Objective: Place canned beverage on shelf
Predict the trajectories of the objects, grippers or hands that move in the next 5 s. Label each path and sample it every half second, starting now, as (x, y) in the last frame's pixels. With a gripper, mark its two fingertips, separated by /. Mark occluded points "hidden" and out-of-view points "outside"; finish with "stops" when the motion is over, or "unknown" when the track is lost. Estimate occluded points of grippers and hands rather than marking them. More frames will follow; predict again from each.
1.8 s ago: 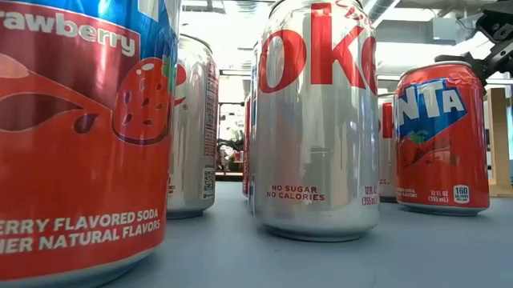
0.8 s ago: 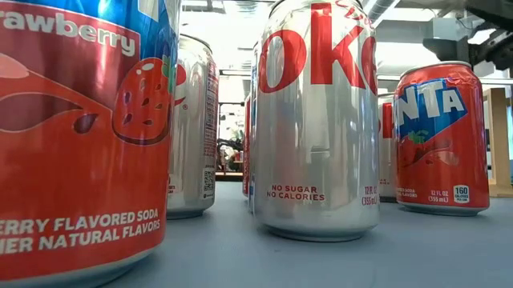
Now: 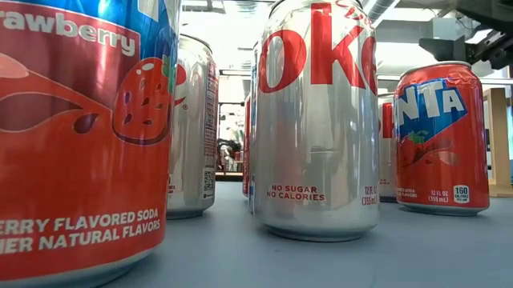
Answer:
robot's left gripper: (124, 63)/(108, 25) (122, 22)/outside (123, 16)/outside (118, 25)/outside (125, 19)/outside (125, 14)/outside (125, 22)/outside (124, 29)/outside (125, 30)/outside stops
robot's right gripper: (456, 10)/(420, 44) outside outside outside outside outside outside outside outside outside outside

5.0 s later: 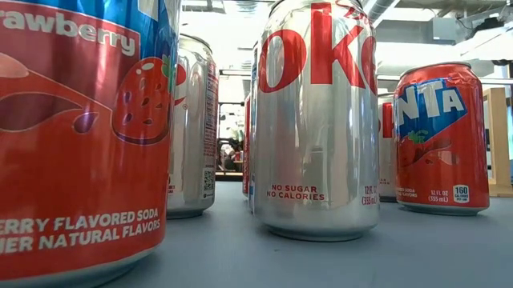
robot's right gripper: outside outside outside outside outside outside outside outside outside outside outside/(439, 3)

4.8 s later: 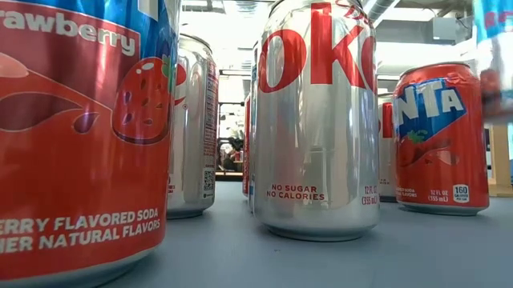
slim blue and silver Red Bull can: (503, 48) (365, 20) hidden hidden hidden hidden hidden hidden hidden hidden hidden
robot's right gripper: outside/(503, 7) (366, 18)/(365, 24) (320, 66)/(320, 70) (315, 111)/(313, 112) (297, 126)/(295, 127) (301, 131)/(298, 132) (297, 133)/(296, 134) stops

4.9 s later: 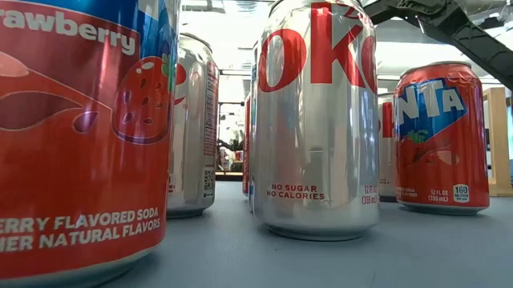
robot's left gripper: (123, 43)/(119, 12) (123, 43)/(119, 12) (123, 43)/(120, 12) (123, 43)/(120, 12) (123, 43)/(120, 12) (123, 41)/(116, 8) (122, 34)/outside (136, 36)/outside stops
robot's right gripper: (295, 132)/(295, 134) (295, 132)/(295, 134) (295, 141)/(294, 142) (300, 143)/(300, 145) (300, 136)/(301, 139) (313, 87)/(318, 98) outside/(340, 35) outside outside/(268, 31) (281, 15)/(271, 56) (265, 5)/(255, 53)

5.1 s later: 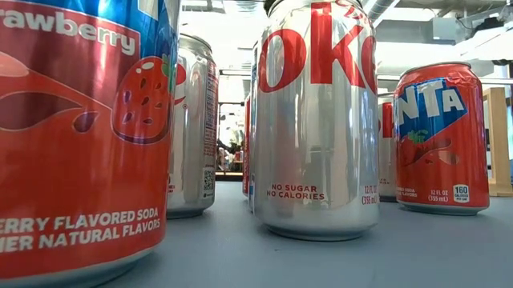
slim blue and silver Red Bull can: (281, 128) (281, 128) (281, 128) (280, 127) (278, 126) (270, 128) (269, 128) (267, 127) (270, 128) stops
robot's right gripper: (266, 11)/(256, 58) (271, 29)/(264, 70) (281, 89)/(273, 112) (267, 46)/(262, 65) (269, 48)/(263, 72) (264, 17)/(256, 49) (255, 17)/(246, 49) (262, 51)/(252, 75) (263, 44)/(253, 67) (260, 37)/(252, 59) (262, 35)/(253, 57)

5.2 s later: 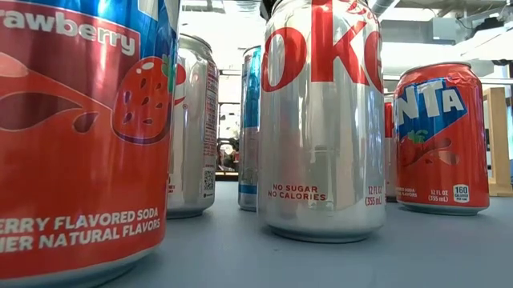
robot's left gripper: (134, 48)/(120, 8) (134, 48)/(120, 8) (134, 48)/(120, 9) (134, 48)/(120, 9) (133, 51)/(120, 14) (134, 53)/(122, 17) (134, 58)/(125, 25) (134, 59)/(126, 27) stops
robot's right gripper: (271, 51)/(262, 70) (259, 70)/(254, 86) (260, 74)/(257, 85) outside/(253, 12) outside (287, 56)/(290, 60) (282, 84)/(286, 88) (290, 107)/(295, 110) (288, 121)/(294, 123) (290, 122)/(295, 123) (287, 132)/(293, 133)

